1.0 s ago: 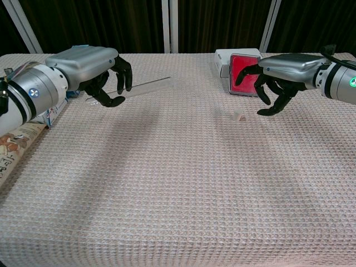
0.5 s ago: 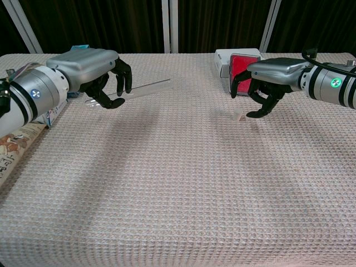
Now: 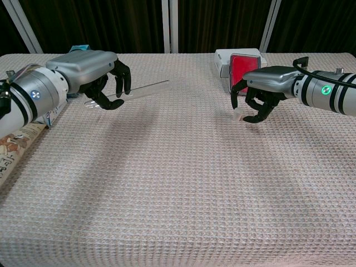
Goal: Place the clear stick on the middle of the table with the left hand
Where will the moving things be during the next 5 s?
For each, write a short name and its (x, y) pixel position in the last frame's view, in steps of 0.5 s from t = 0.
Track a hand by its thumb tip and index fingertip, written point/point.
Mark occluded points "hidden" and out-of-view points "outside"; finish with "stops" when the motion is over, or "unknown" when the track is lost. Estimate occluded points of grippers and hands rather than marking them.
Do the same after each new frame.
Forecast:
clear glass test tube: (127, 95) (125, 95) (125, 94) (135, 89) (160, 78) (172, 72) (176, 69) (178, 68) (175, 67) (169, 72) (156, 91)
small white stopper: (238, 115) (238, 115) (238, 110) (242, 76) (242, 17) (221, 18) (212, 19) (207, 20) (206, 21) (204, 34) (196, 74)
left robot hand: (123, 101)/(127, 93) (122, 102)/(125, 94) (121, 101)/(125, 93) (131, 96)/(134, 88) (155, 87)/(158, 80) (167, 82)/(169, 75) (171, 79)/(173, 72) (174, 77)/(176, 70) (172, 75)/(174, 68) (166, 80)/(168, 72) (153, 98)/(156, 90)
right robot hand: (244, 118)/(235, 108) (242, 116)/(236, 107) (241, 110)/(238, 103) (248, 75)/(244, 67) (250, 15)/(247, 5) (230, 15)/(226, 5) (220, 16)/(216, 6) (215, 18)/(212, 7) (214, 22)/(211, 6) (230, 32)/(227, 0) (285, 23)/(285, 0)

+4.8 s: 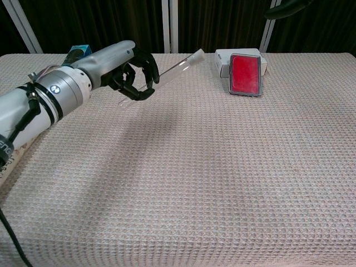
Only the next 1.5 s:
clear glass test tube: (157, 82) (155, 105) (157, 112) (157, 112)
small white stopper: (196, 57) (195, 99) (194, 122) (194, 126)
left robot hand: (154, 90)/(157, 82) (152, 109)/(155, 102) (138, 105)/(149, 82) outside
right robot hand: (265, 14)/(266, 0) (316, 35)/(313, 0) (335, 59)/(323, 12) outside

